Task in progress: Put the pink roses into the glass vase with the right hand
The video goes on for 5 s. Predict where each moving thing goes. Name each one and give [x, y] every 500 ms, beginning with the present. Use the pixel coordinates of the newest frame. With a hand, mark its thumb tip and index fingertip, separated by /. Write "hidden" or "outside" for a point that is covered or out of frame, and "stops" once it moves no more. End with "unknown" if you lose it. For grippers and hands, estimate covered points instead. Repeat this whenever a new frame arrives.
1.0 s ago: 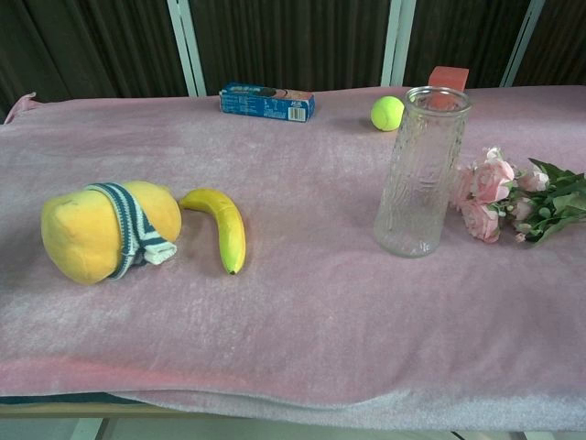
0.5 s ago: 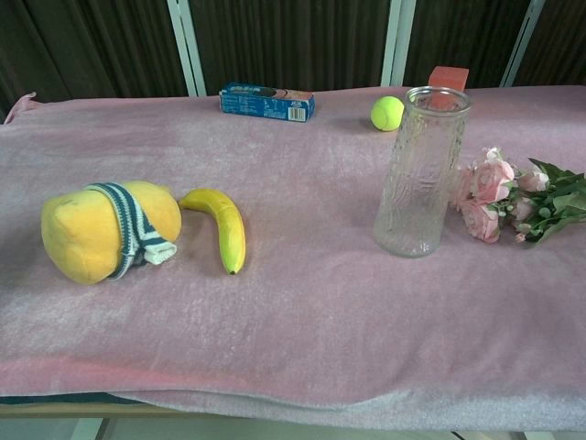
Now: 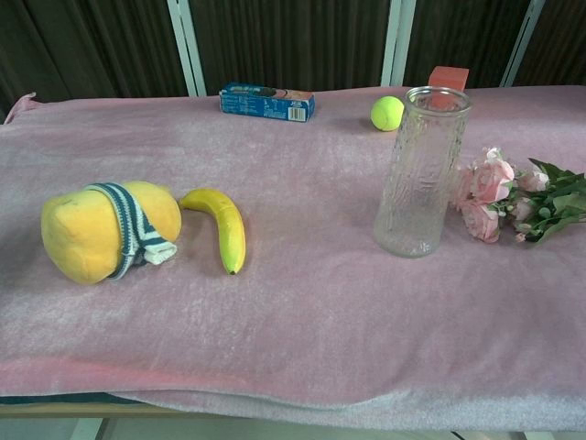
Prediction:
pink rose bouquet: [526, 197] [526, 197] [526, 197] [532, 181] [546, 140] [558, 64] [560, 12] [528, 9] [453, 10] [391, 8] [370, 13]
right robot hand: outside [584, 179]/[580, 104] [538, 201]/[507, 127] [509, 203]/[487, 137] [508, 154]/[509, 99] [517, 95]/[531, 48] outside outside outside outside outside

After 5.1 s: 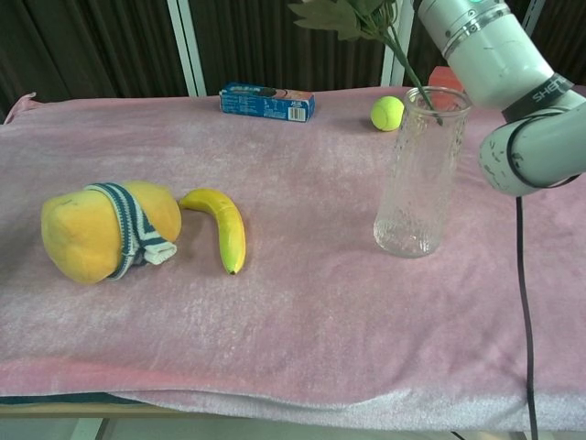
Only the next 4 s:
pink rose bouquet: [368, 15] [386, 22] [394, 33] [403, 40] [425, 48] [445, 57] [461, 60] stops
right robot hand: outside outside outside [358, 10]/[375, 0] [389, 33]/[403, 7] [419, 79]/[441, 33] [475, 112]/[505, 47] [553, 108]/[584, 50] outside

